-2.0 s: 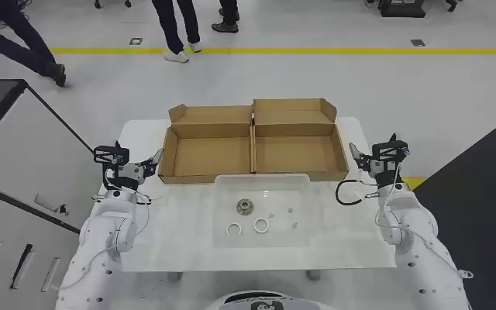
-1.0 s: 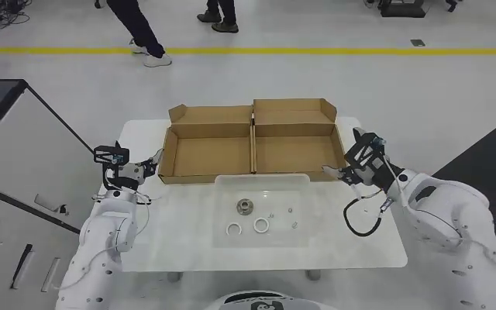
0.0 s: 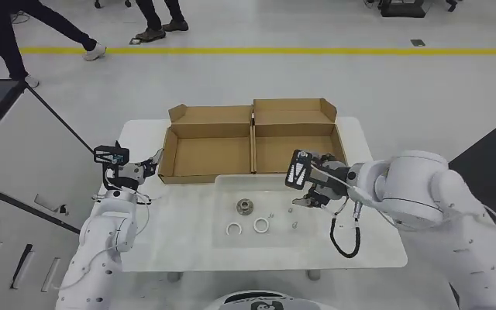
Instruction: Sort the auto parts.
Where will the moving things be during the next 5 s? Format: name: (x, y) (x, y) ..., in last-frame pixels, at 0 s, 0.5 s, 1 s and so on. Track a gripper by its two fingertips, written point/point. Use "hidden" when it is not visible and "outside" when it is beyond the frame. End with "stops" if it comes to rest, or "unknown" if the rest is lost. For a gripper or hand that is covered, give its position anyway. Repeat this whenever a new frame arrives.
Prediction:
silver hex bolt: (295, 225) (295, 225) (295, 225) (295, 225) hidden hidden hidden (295, 225) (289, 213) (280, 183) (281, 155)
robot's right gripper: (293, 207)/(309, 153) (302, 218)/(305, 166) (299, 229)/(294, 180) (299, 232)/(289, 186) (297, 234)/(289, 196) (297, 230)/(292, 207) (297, 230)/(294, 212) (297, 227)/(295, 220) (292, 214)/(292, 214) (287, 176)/(287, 175) (279, 150)/(279, 150)

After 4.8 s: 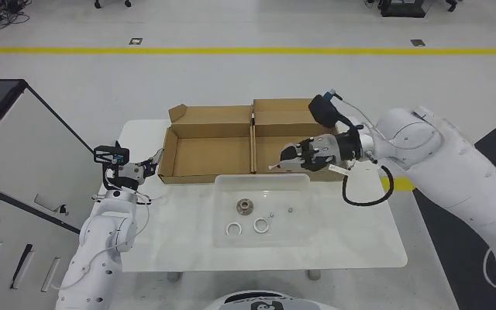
silver hex bolt: (273, 167) (292, 137) (317, 129) (369, 126) (342, 136) (382, 136) (404, 128) (355, 134) (374, 134) (399, 130) (370, 107)
robot's right gripper: (278, 164)/(278, 164) (293, 135)/(292, 135) (321, 124)/(320, 123) (341, 124)/(340, 123) (356, 127)/(354, 127) (343, 146)/(341, 146) (428, 113)/(426, 113) (328, 136)/(327, 136) (364, 135)/(362, 135) (386, 130)/(384, 130) (371, 111)/(370, 110)

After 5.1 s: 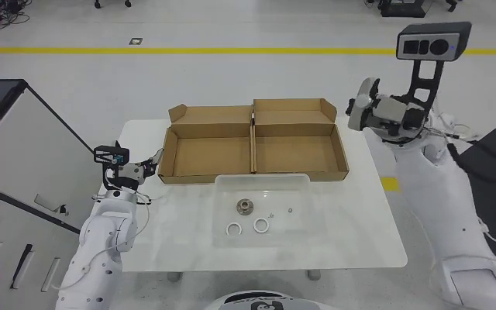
silver hex bolt: (363, 102) (317, 67) (284, 69) (292, 96) (299, 117) (305, 137) (305, 146) (305, 149) hidden hidden hidden
robot's right gripper: (360, 104)/(358, 104) (321, 62)/(320, 62) (287, 68)/(288, 68) (298, 94)/(298, 94) (304, 124)/(304, 124) (312, 136)/(312, 135) (312, 145)/(312, 145) (309, 154)/(312, 151) (299, 149)/(321, 129) (285, 140)/(300, 116) (288, 193)/(299, 159)

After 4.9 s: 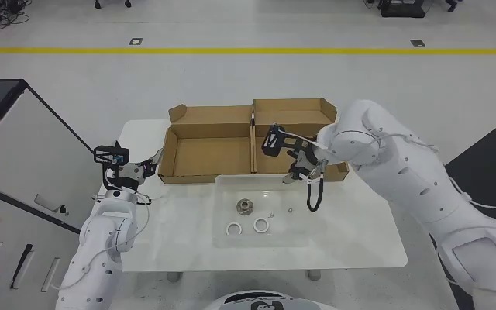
robot's right gripper: (284, 185)/(296, 154) (299, 220)/(305, 183) (298, 226)/(302, 189) (293, 227)/(295, 192) (290, 224)/(292, 195) (290, 222)/(292, 198) (291, 221)/(293, 198) (291, 220)/(293, 201) (290, 218)/(292, 201) (291, 214)/(293, 205) (290, 199)/(290, 199)

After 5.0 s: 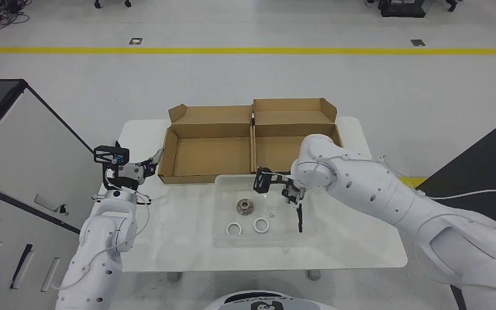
small silver nut: hidden (284, 185) (273, 141) (298, 65) (319, 33) (334, 47) (376, 66) (408, 61) (353, 83) (377, 69) (349, 80)
robot's right gripper: (290, 199)/(290, 199) (288, 184)/(288, 183) (274, 143)/(273, 142) (294, 72)/(294, 72) (320, 32)/(319, 32) (313, 53)/(312, 53) (354, 85)/(352, 85) (410, 65)/(408, 66) (320, 98)/(319, 98) (389, 72)/(388, 72) (333, 91)/(332, 92)

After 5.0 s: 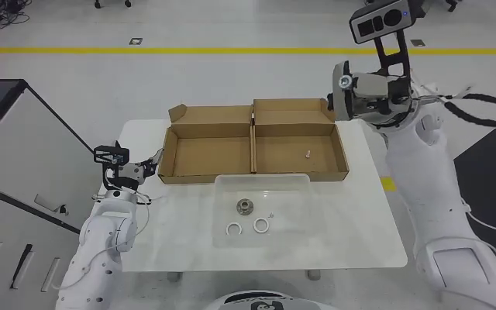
small silver nut: (346, 81) (360, 75) (370, 68) (334, 71) (310, 85) hidden hidden hidden hidden hidden hidden
robot's right gripper: (337, 91)/(336, 91) (365, 78)/(364, 78) (358, 77)/(357, 78) (339, 76)/(338, 76) (310, 84)/(310, 83) (304, 116)/(304, 115) (303, 139)/(304, 138) (303, 144)/(304, 143) (305, 147)/(305, 147) (299, 154)/(299, 154) (298, 157)/(299, 157)

